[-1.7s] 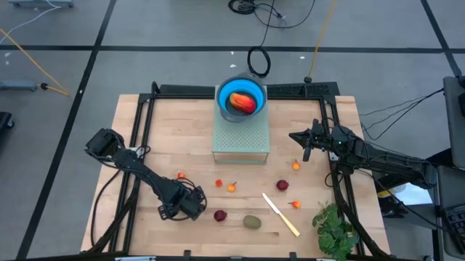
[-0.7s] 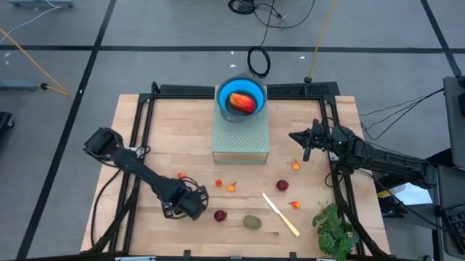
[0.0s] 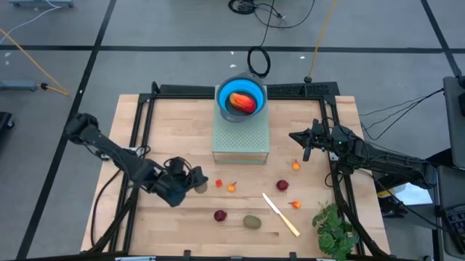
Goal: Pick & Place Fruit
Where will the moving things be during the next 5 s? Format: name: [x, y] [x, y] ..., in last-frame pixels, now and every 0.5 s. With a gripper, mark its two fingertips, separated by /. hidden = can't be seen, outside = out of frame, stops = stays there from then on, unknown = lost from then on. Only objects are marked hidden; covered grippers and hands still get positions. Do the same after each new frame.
brown kiwi: [200, 184] [213, 180] [218, 178] [219, 176] [219, 171] [218, 167] [218, 166] [219, 166] [221, 167] [216, 172] [204, 182]
robot's left gripper: [202, 182]/[209, 179] [218, 178]/[223, 176] [226, 173]/[227, 173] [226, 170]/[228, 171] [225, 163]/[228, 170] [224, 159]/[228, 169] [224, 158]/[228, 168] [225, 157]/[228, 166] [229, 155]/[231, 163] [228, 165]/[224, 177] [213, 177]/[204, 191]

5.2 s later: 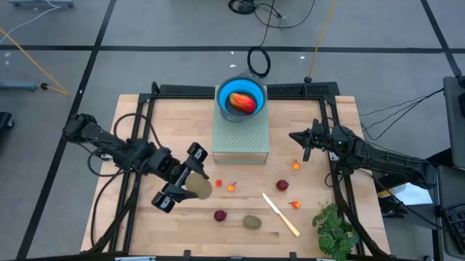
brown kiwi: [198, 186] [184, 194] [186, 192] [217, 170] [223, 165] [223, 149] [222, 125] [222, 102] [229, 88] [237, 81] [243, 92]
robot's left gripper: [207, 180]/[197, 197] [189, 192]/[178, 208] [193, 187]/[183, 202] [231, 159]/[231, 166] [229, 160]/[232, 163] [227, 147]/[231, 150] [226, 123]/[231, 127] [221, 90]/[229, 97] [226, 75]/[233, 83] [241, 75]/[247, 83] [245, 88]/[250, 96]

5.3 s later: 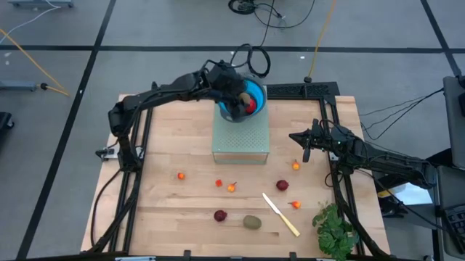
brown kiwi: [243, 99] [246, 99] [248, 102] [249, 104] [248, 105] [240, 108] stops
robot's left gripper: [246, 96]/[249, 105] [248, 96]/[251, 105] [253, 96]/[256, 105] [254, 99]/[257, 108] [253, 99]/[257, 110] [246, 82]/[253, 97] [235, 89]/[243, 101] [235, 128]/[241, 137] [229, 158]/[234, 167] [218, 164]/[221, 168] [213, 187]/[215, 188]

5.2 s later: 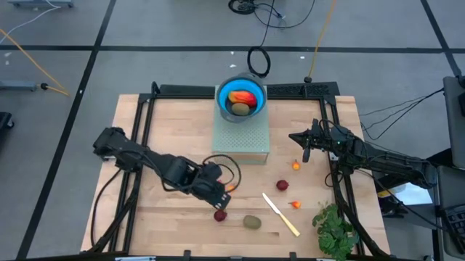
robot's left gripper: [217, 194]/[219, 195] [219, 208]/[221, 210] [219, 206]/[222, 210] [218, 200]/[225, 215] [218, 199]/[223, 218] [217, 201]/[221, 219] [218, 200]/[221, 218] [216, 203]/[219, 222] [220, 204]/[223, 223] stops

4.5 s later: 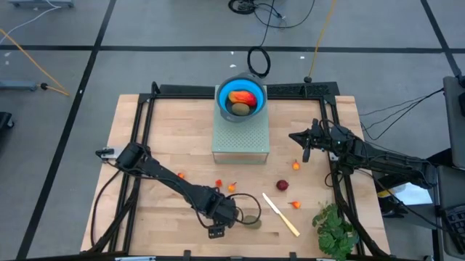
dark red onion: hidden hidden hidden hidden hidden hidden hidden hidden [237, 157] [239, 130] [239, 106]
robot's left gripper: [218, 207]/[220, 226] [220, 207]/[222, 225] [221, 207]/[222, 223] [221, 211]/[222, 219] [221, 209]/[224, 217] [225, 187]/[232, 191] [230, 184]/[238, 185] [234, 179]/[240, 180] [239, 157]/[245, 163] [241, 126]/[245, 135] [240, 99]/[244, 108]

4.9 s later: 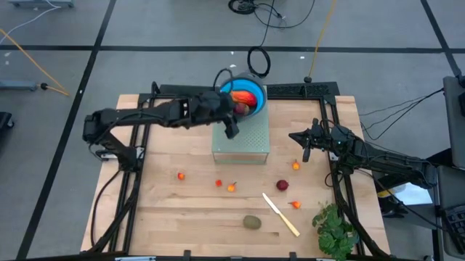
dark red onion: [240, 109] [236, 96] [234, 95] [233, 97] [232, 99] [230, 102] [230, 104] stops
robot's left gripper: [240, 103]/[245, 112] [236, 90]/[241, 98] [232, 90]/[237, 98] [232, 94]/[237, 102] [231, 97]/[235, 104] [229, 98]/[233, 106] [228, 96]/[234, 107] [227, 89]/[235, 99] [218, 111]/[225, 122] [219, 120]/[225, 132] [219, 129]/[225, 143]

